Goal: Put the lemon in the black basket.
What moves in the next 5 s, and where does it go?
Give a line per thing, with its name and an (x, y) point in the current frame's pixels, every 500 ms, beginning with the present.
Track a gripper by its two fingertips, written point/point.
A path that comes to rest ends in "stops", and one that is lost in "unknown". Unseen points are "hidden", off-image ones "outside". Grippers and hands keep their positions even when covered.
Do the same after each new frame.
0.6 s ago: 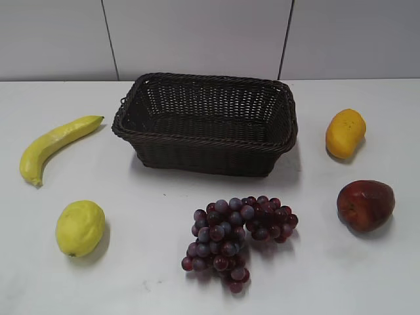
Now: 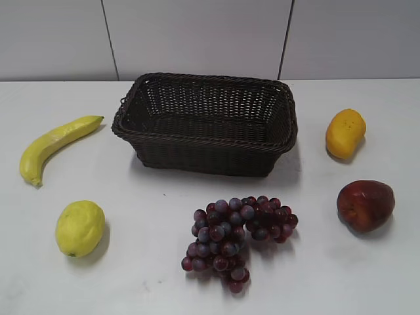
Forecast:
yellow lemon: (80, 228) (80, 228) (80, 228) (81, 213) (84, 178) (86, 144) (150, 66) (196, 106) (210, 121) (212, 122) (213, 122)
robot's left gripper: outside outside outside/(10, 167) (52, 202)/(93, 211) (69, 228)/(104, 234) (78, 163)/(109, 169) (145, 49)/(174, 55) (204, 95)/(230, 102) (205, 114)/(236, 123) (137, 68)/(167, 75) (24, 70)/(58, 76)

